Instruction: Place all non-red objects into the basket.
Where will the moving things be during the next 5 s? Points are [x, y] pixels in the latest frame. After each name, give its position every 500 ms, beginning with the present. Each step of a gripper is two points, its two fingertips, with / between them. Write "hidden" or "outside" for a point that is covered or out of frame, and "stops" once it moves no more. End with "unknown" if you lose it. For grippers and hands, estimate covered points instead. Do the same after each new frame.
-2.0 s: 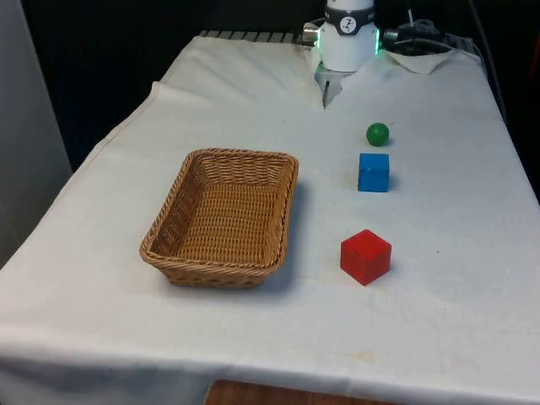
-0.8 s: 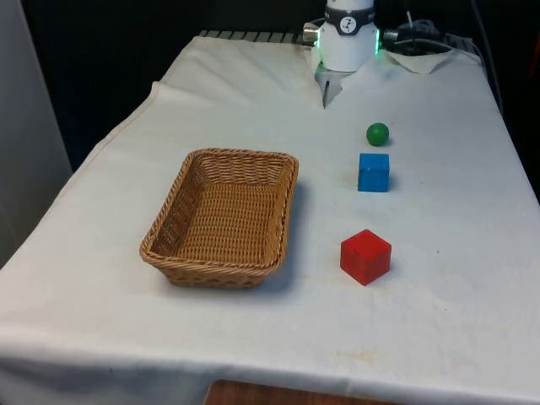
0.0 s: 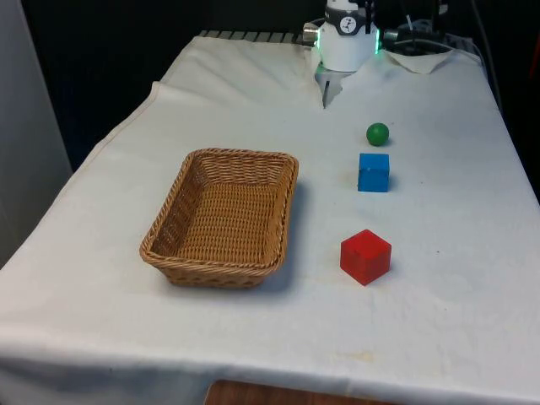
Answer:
blue cube: [374, 172] [374, 172] [374, 172] [374, 172] [374, 172] [374, 172] [374, 172] [374, 172] [374, 172] [372, 172] [369, 154]
black two-finger gripper: [368, 34]/[435, 31] [372, 65]/[435, 63] [368, 97]/[429, 95] [362, 119]/[422, 120] [358, 139]/[415, 139] [353, 146]/[410, 147] [348, 154]/[404, 156] [343, 163]/[398, 165] [351, 175]/[392, 177] [354, 177]/[389, 179] [351, 158]/[386, 159]

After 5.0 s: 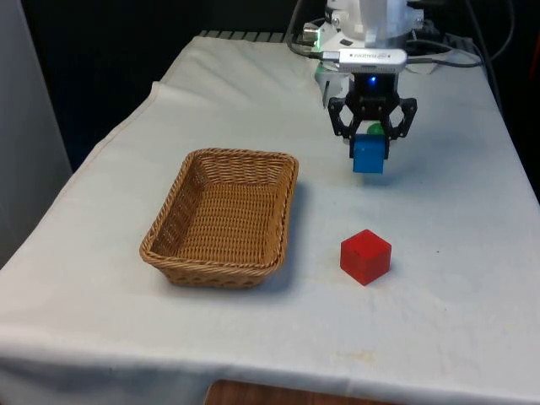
blue cube: [369, 154] [364, 139] [361, 123] [349, 128] [330, 132] [312, 137] [297, 147] [283, 160] [264, 174] [245, 189] [234, 201]
black two-finger gripper: [351, 158]/[386, 159] [347, 143]/[382, 146] [343, 128]/[380, 130] [332, 132]/[369, 135] [312, 137]/[349, 140] [294, 140]/[330, 146] [279, 150]/[315, 157] [264, 162]/[300, 169] [247, 175]/[282, 183] [228, 189]/[263, 199] [217, 199]/[251, 211]

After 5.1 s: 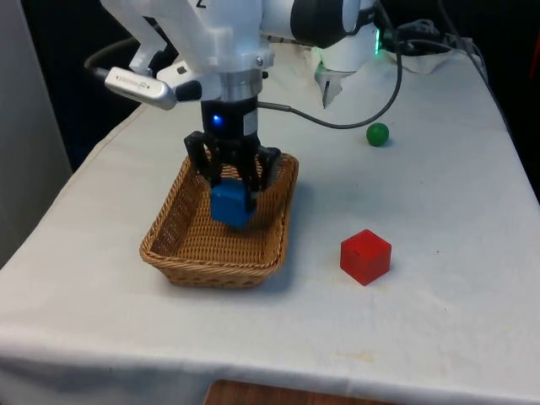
blue cube: [233, 202] [233, 216] stops
black two-finger gripper: [216, 201]/[250, 213] [198, 192]/[254, 207] [199, 185]/[254, 198] [213, 166]/[268, 178] [226, 145]/[282, 155] [240, 119]/[295, 127] [254, 97]/[310, 103] [274, 88]/[330, 92] [287, 84]/[344, 86] [301, 79]/[358, 81] [318, 76]/[374, 77]

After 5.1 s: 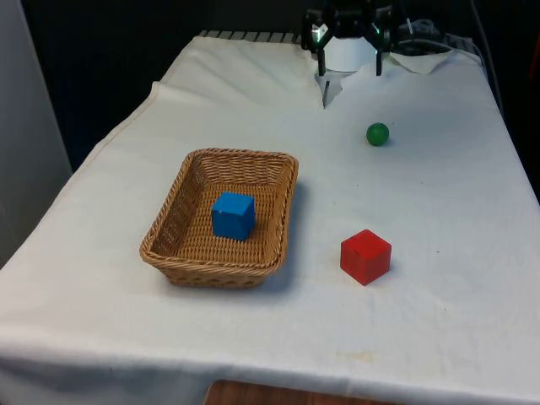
black two-finger gripper: [321, 76]/[378, 76] [332, 72]/[389, 71] [343, 70]/[398, 68] [349, 68]/[404, 65] [352, 68]/[406, 64] [351, 78]/[403, 73] [348, 93]/[399, 89] [346, 105]/[395, 102] [347, 114]/[396, 111] [348, 120]/[397, 118] [349, 127]/[397, 126]

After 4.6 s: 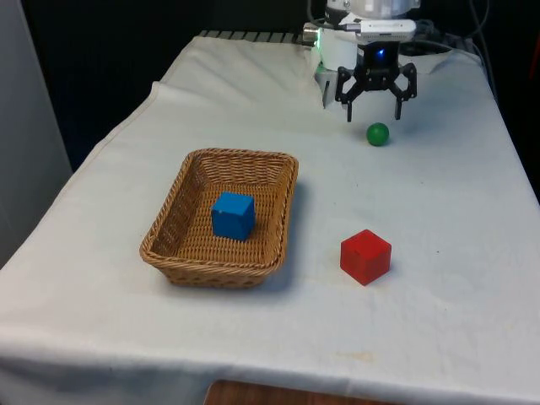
green ball: [377, 134] [377, 134] [377, 134] [375, 134] [376, 127] [378, 114] [380, 99] [382, 85] [371, 90] [360, 95] [350, 98]
black two-finger gripper: [348, 121]/[397, 120] [349, 129]/[397, 127] [349, 136]/[397, 134] [356, 142]/[391, 141] [362, 138]/[389, 136] [365, 125]/[392, 123] [366, 111]/[394, 109] [368, 97]/[396, 94] [357, 102]/[386, 100] [346, 107]/[375, 104] [335, 110]/[365, 108]

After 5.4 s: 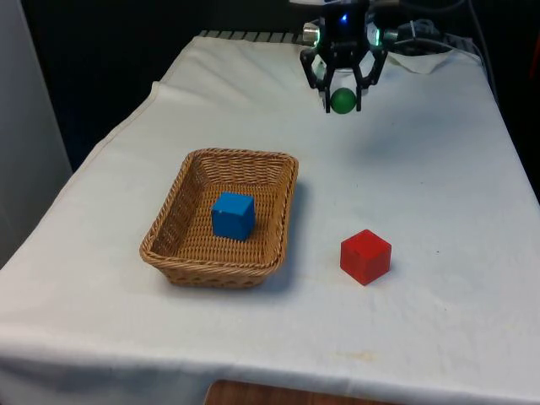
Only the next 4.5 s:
green ball: [343, 100] [331, 109] [318, 122] [302, 139] [283, 145] [265, 150] [253, 161] [247, 165] [244, 164] [250, 182]
black two-finger gripper: [327, 113]/[359, 111] [316, 121]/[347, 121] [302, 135]/[334, 134] [286, 151]/[318, 150] [267, 156]/[299, 156] [249, 160]/[280, 161] [237, 171]/[268, 173] [231, 175]/[261, 178] [228, 174]/[259, 177] [218, 167]/[268, 172]

